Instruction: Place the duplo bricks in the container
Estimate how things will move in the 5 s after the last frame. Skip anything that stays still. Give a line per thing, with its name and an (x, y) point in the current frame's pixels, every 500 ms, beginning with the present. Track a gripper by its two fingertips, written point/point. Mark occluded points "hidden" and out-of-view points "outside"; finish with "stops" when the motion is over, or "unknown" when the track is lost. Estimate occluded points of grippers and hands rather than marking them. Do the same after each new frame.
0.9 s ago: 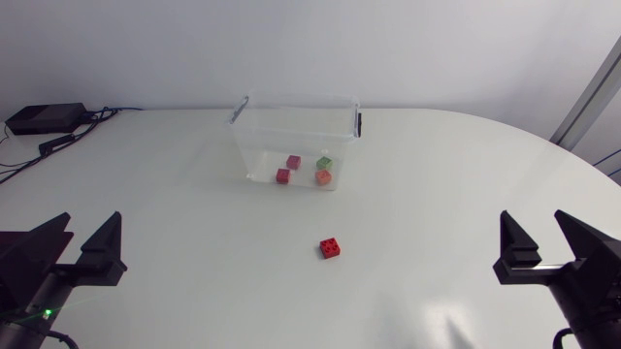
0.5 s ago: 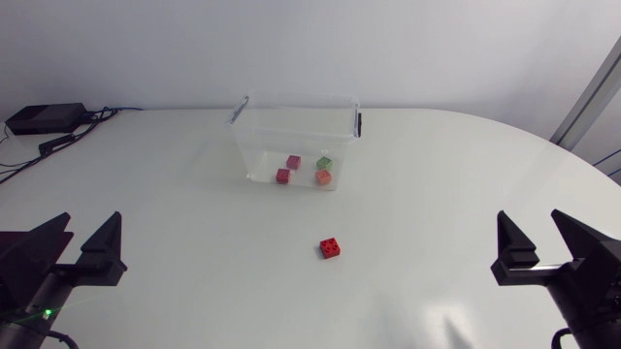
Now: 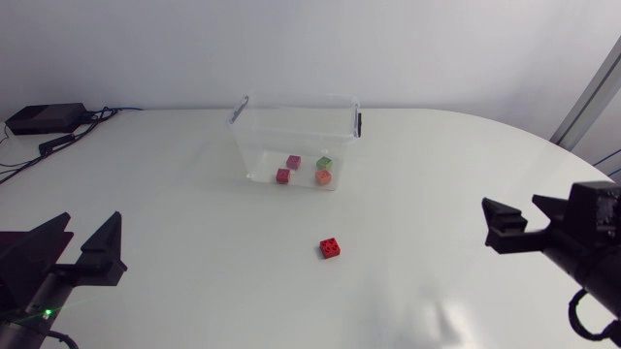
red duplo brick: (330, 248) (330, 248) (330, 248) (330, 248) (330, 248) (332, 247) (334, 246) hidden (332, 93) (252, 260) hidden
right gripper: (484, 199)/(534, 196) (388, 233)/(434, 218) (321, 243)/(366, 230) (310, 249)/(355, 238) (317, 253)/(358, 240) (322, 252)/(350, 242) (326, 250)/(343, 243) (354, 163)/(375, 156) (323, 96)/(343, 92) (360, 104)/(401, 101) (339, 159)/(381, 150)

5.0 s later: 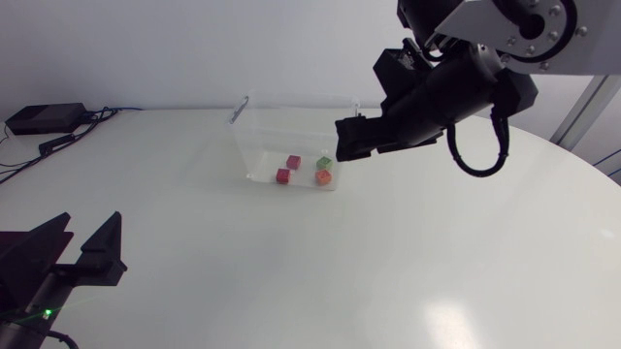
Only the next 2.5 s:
right gripper: (339, 159)/(381, 150) (356, 162)/(400, 154) (299, 229)/(342, 207) (362, 203)/(408, 187) (425, 177)/(475, 168) (463, 162)/(515, 156)

